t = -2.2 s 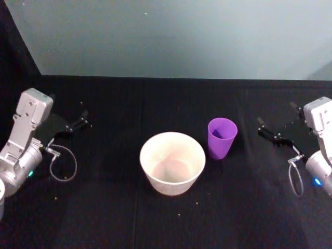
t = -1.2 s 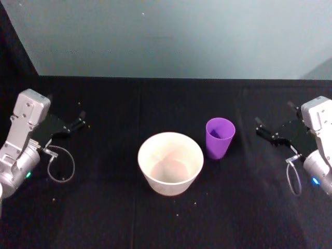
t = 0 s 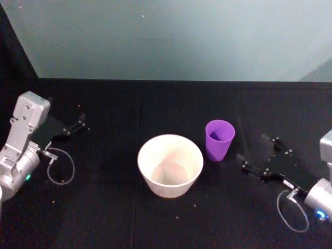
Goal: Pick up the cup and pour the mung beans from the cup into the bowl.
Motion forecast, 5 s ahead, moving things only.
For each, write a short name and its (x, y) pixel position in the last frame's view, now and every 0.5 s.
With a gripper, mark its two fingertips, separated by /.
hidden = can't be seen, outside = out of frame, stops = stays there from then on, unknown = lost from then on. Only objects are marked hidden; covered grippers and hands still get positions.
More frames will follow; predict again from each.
purple cup: (220, 139) (220, 139) (220, 139) (220, 139) (221, 138) (221, 138) (221, 138) (234, 121) (250, 100) (263, 83) (263, 82)
robot's right gripper: (238, 156)/(261, 136) (222, 154)/(244, 134) (213, 146)/(235, 128) (208, 142)/(230, 125) (205, 140)/(227, 123) (205, 140)/(226, 123) (207, 138)/(223, 125) (228, 113)/(247, 99) (243, 84)/(263, 69) (246, 80)/(267, 65) (245, 81)/(266, 66)

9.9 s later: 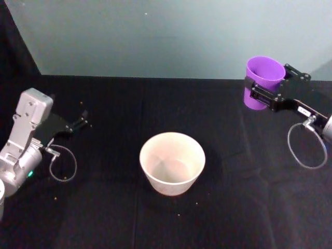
purple cup: (263, 82) (263, 84) (263, 85) (256, 87) (239, 93) (221, 99) (207, 108) (202, 118) (202, 121) (203, 123) (203, 124)
green mung beans: hidden hidden hidden hidden hidden hidden (215, 112) (208, 121) (204, 126) (200, 131) (197, 136)
robot's right gripper: (245, 81)/(266, 66) (245, 81)/(266, 66) (245, 81)/(266, 66) (245, 81)/(266, 66) (225, 69)/(245, 53) (210, 99)/(226, 76) (198, 123)/(207, 97) (196, 131)/(198, 107) (196, 133)/(194, 110) (195, 135)/(192, 114) (194, 136)/(190, 116)

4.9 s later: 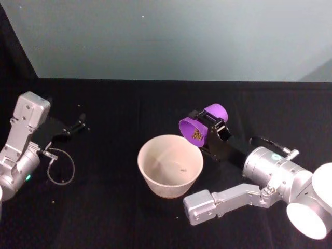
purple cup: (203, 125) (203, 124) (204, 123) (204, 120) (205, 116) (207, 115) (210, 115) (219, 113) (236, 106) (242, 117) (243, 126)
green mung beans: (198, 135) (194, 138) (177, 161) (171, 168) (169, 169) stops
robot's right gripper: (194, 137)/(190, 116) (195, 136)/(190, 117) (196, 135)/(189, 117) (196, 134)/(188, 117) (198, 129)/(188, 115) (201, 128)/(189, 117) (203, 127)/(189, 118) (210, 123)/(206, 104) (224, 113)/(238, 89) (228, 121)/(246, 102) (231, 126)/(247, 110)

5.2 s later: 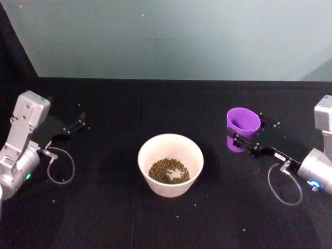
purple cup: (242, 129) (246, 129) (244, 129) (242, 132) (239, 140) (237, 147) stops
robot's right gripper: (229, 130)/(245, 114) (233, 129)/(249, 115) (230, 128)/(246, 112) (230, 136)/(245, 120) (227, 143)/(243, 128) (224, 147)/(239, 133) (224, 148)/(239, 133) (224, 146)/(244, 126) (241, 120)/(265, 102) (267, 105)/(297, 95) (271, 106)/(302, 98)

